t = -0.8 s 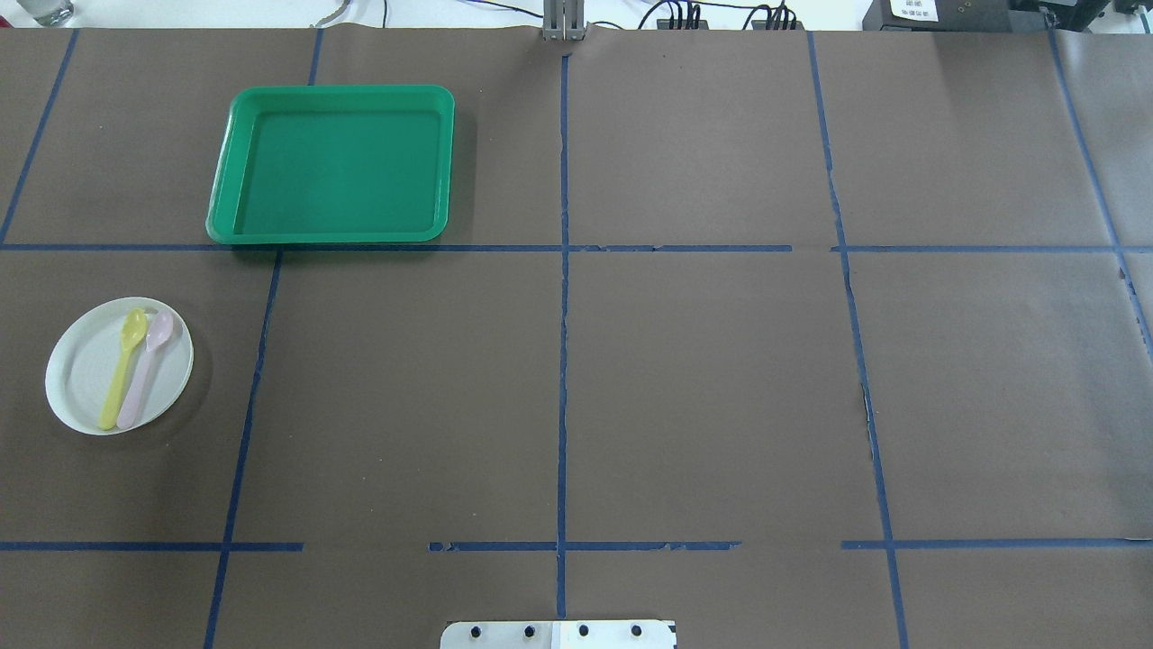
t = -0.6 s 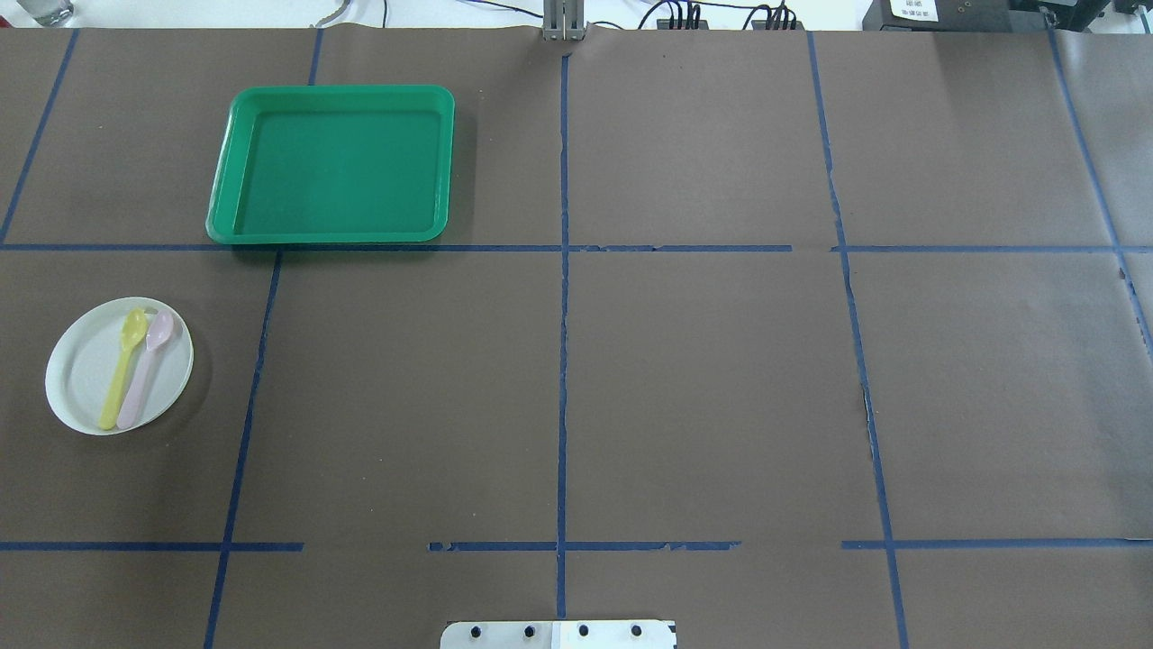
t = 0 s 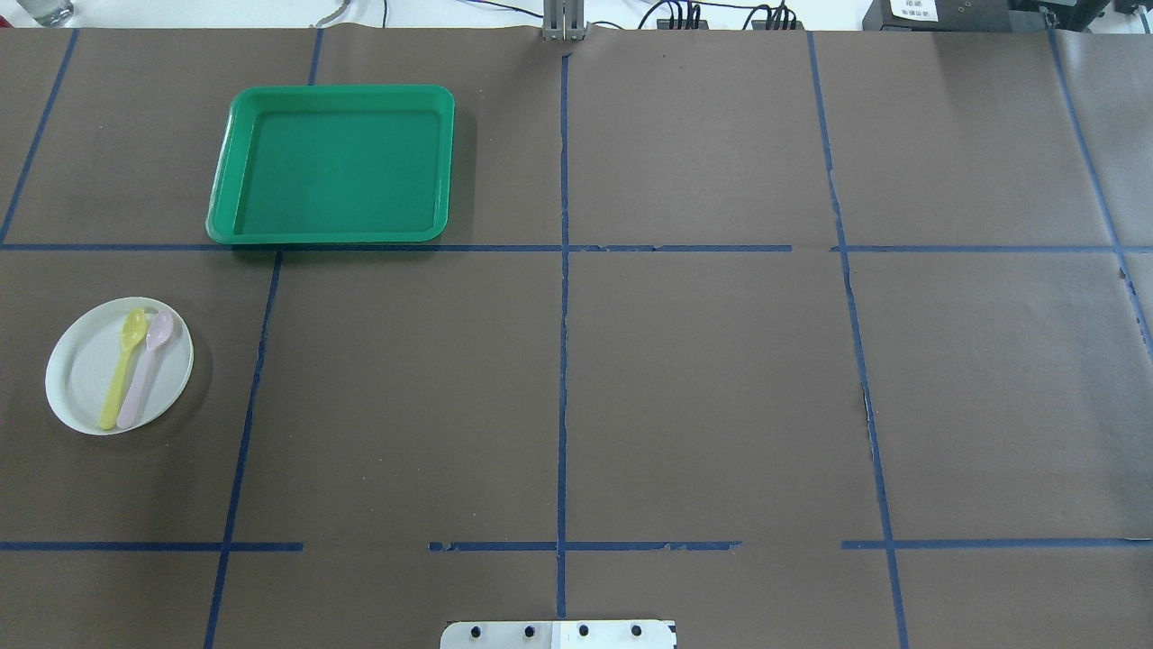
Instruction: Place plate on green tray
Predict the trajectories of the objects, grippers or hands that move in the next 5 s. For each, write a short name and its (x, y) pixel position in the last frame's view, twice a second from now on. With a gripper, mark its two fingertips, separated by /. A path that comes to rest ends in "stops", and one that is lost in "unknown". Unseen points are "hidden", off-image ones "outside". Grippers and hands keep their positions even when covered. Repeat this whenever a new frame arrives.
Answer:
white plate: (119, 366) (119, 366) (119, 366) (119, 366) (119, 366) (123, 363) (175, 308) (262, 214) (309, 170) (335, 159) (337, 160)
yellow plastic spoon: (122, 366) (122, 366) (122, 366) (122, 366) (122, 366) (127, 363) (179, 308) (265, 214) (309, 170) (335, 159) (339, 162)
pink plastic spoon: (146, 366) (146, 366) (146, 366) (146, 366) (146, 366) (151, 363) (204, 307) (289, 210) (330, 165) (355, 153) (358, 153)
black robot gripper: outside outside (21, 319)/(2, 333) (70, 346)/(39, 357) (75, 359)/(58, 365) (72, 361)/(63, 364) (118, 311)/(109, 316) (200, 227)/(193, 232) (250, 188)/(244, 192) (278, 175)/(268, 184) (263, 164)/(214, 197)

